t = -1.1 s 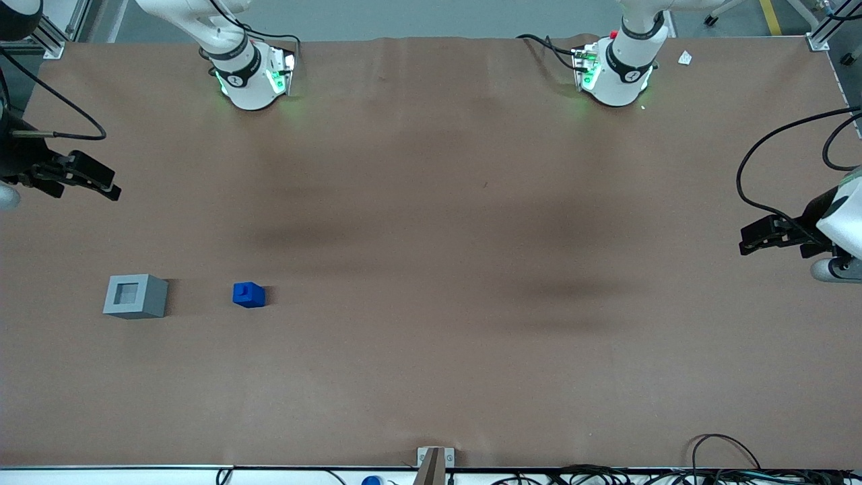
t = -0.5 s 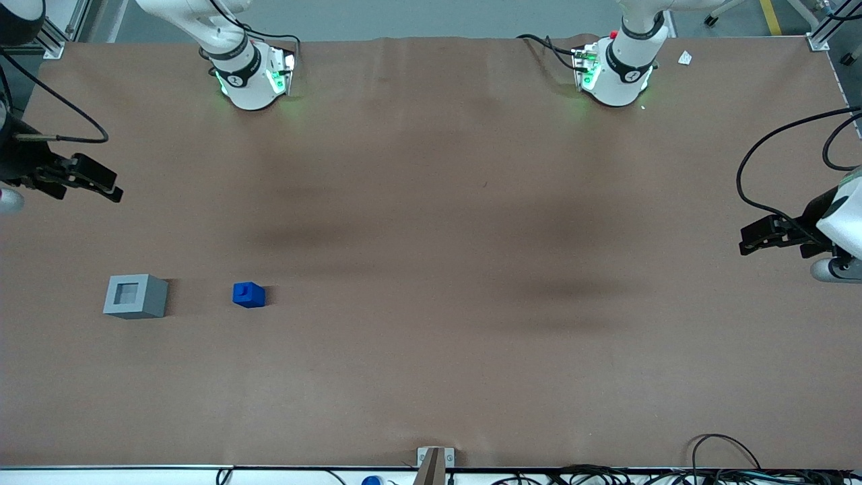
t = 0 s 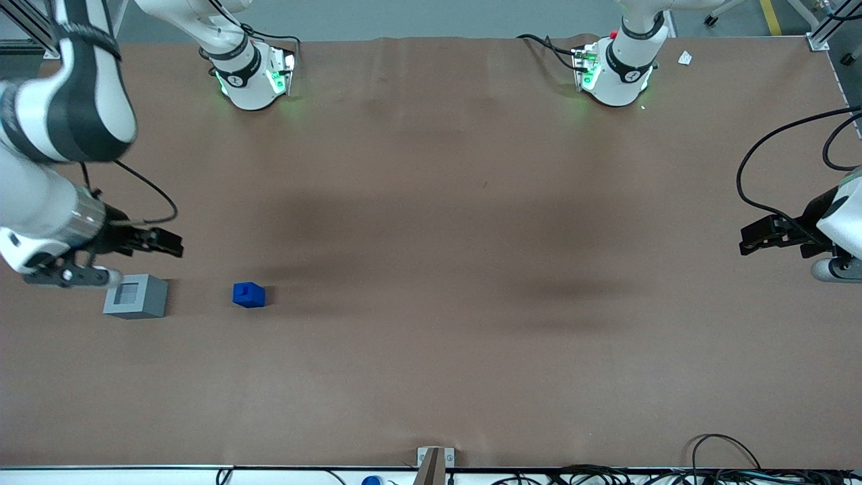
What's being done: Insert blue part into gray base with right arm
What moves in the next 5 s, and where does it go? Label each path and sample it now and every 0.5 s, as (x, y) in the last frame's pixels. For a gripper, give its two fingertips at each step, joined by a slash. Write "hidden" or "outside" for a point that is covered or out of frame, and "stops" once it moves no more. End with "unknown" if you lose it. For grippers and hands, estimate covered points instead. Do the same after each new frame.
blue block part: (248, 294) (248, 294) (248, 294) (243, 294) (223, 296) (204, 299) (181, 300) (145, 300) (110, 300) (110, 296) (115, 292)
gripper: (135, 252)/(181, 253) (179, 279)/(218, 279) (200, 290)/(235, 290) (220, 292)/(252, 291) (228, 293)/(256, 292) (232, 294)/(251, 294) (153, 296)/(173, 298) (74, 289)/(95, 289) (92, 300)/(113, 298) (100, 297)/(120, 295) (100, 292)/(120, 290)

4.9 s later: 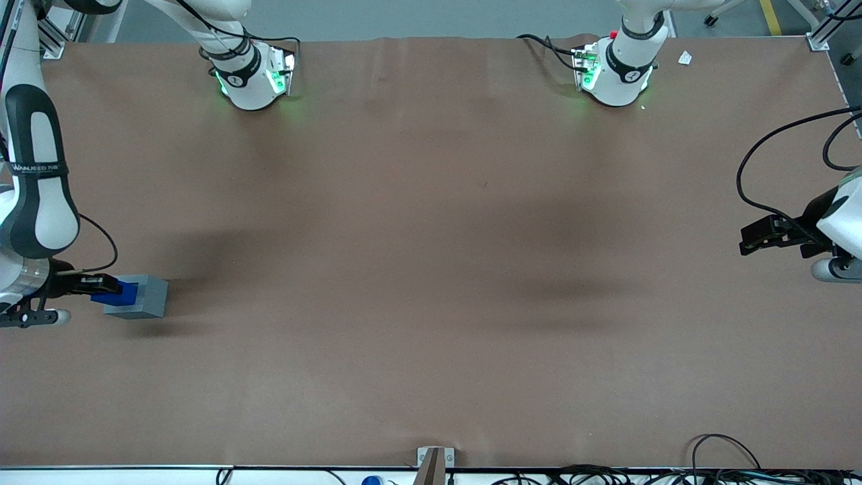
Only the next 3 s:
gripper: (101, 292)/(120, 290) (100, 290)/(119, 288) (102, 288)/(122, 287) (81, 290)/(119, 288) (75, 259)/(118, 263) (57, 204)/(106, 205) (65, 169)/(115, 167)

